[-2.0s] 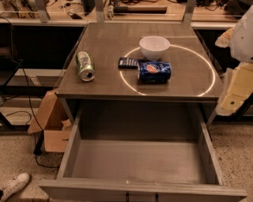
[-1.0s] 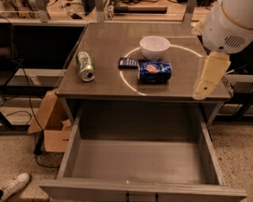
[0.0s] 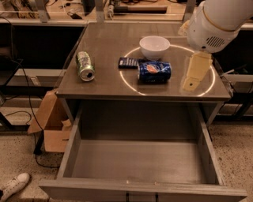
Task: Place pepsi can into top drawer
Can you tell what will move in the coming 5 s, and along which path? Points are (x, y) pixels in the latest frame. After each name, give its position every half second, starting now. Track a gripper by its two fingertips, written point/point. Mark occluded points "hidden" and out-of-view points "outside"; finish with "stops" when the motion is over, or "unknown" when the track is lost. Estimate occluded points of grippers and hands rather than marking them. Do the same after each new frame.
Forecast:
robot gripper with yellow fingers: (186, 92)/(179, 32) (178, 87)/(174, 32) (170, 85)/(168, 35) (167, 85)/(165, 37) (163, 84)/(162, 39) (162, 86)/(162, 43) (162, 88)/(162, 46) (161, 87)/(161, 51) (160, 80)/(160, 60) stops

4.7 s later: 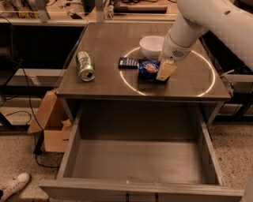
blue pepsi can: (154, 71) (155, 71) (157, 70) (160, 71) (164, 76) (165, 82) (167, 89) (168, 101) (170, 116) (166, 120) (158, 129)
robot gripper with yellow fingers: (160, 79)/(160, 60) (161, 79)/(160, 59) (163, 79)/(162, 58) (167, 80)/(167, 59) (170, 86)/(171, 64) (172, 93)/(173, 70) (174, 101)/(175, 77) (173, 113)/(176, 88) (175, 128)/(178, 103) (171, 133)/(175, 108) (163, 141)/(167, 118)

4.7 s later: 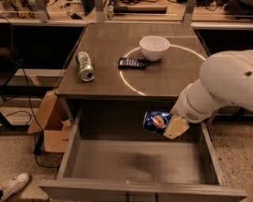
blue pepsi can: (162, 124) (156, 132) (153, 136) (152, 140) (154, 144) (152, 147) (151, 149) (150, 150) (150, 150) (150, 151) (153, 146)
robot gripper with yellow fingers: (168, 137)/(172, 113) (161, 144)/(164, 121) (158, 148)/(161, 125) (157, 151)/(161, 129) (158, 155)/(162, 133) (156, 158)/(161, 136) (155, 160)/(160, 138) (154, 161)/(159, 139) (154, 161)/(159, 140) (154, 162)/(159, 140) (155, 158)/(161, 138)

